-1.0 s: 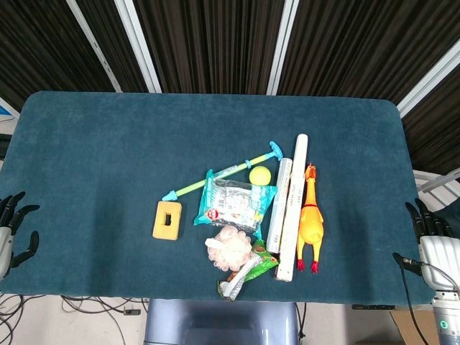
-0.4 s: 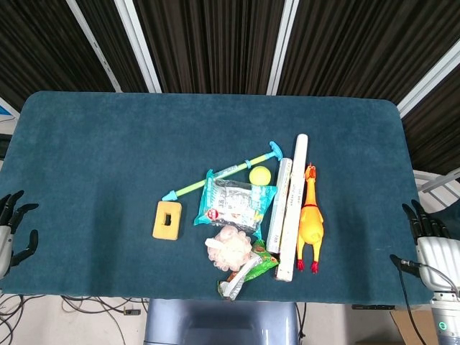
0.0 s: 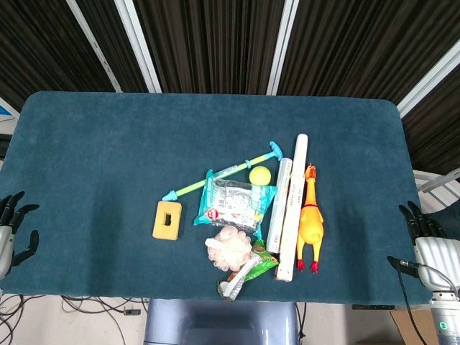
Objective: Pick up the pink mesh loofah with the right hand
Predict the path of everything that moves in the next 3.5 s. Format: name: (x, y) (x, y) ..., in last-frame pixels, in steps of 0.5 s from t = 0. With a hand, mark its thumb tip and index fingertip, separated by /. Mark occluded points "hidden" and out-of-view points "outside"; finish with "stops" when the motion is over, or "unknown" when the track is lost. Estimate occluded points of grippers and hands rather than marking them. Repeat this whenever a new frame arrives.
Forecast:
pink mesh loofah: (229, 249) (229, 249) (229, 249) (229, 249) (228, 250) (226, 249) (224, 244) (244, 216)
right robot hand: (388, 258)/(400, 206) (356, 257)/(354, 203) (289, 241)/(272, 189) (253, 259)/(226, 214) (234, 260)/(212, 221) (226, 260)/(209, 226) (228, 253)/(214, 225) (246, 227)/(243, 199)

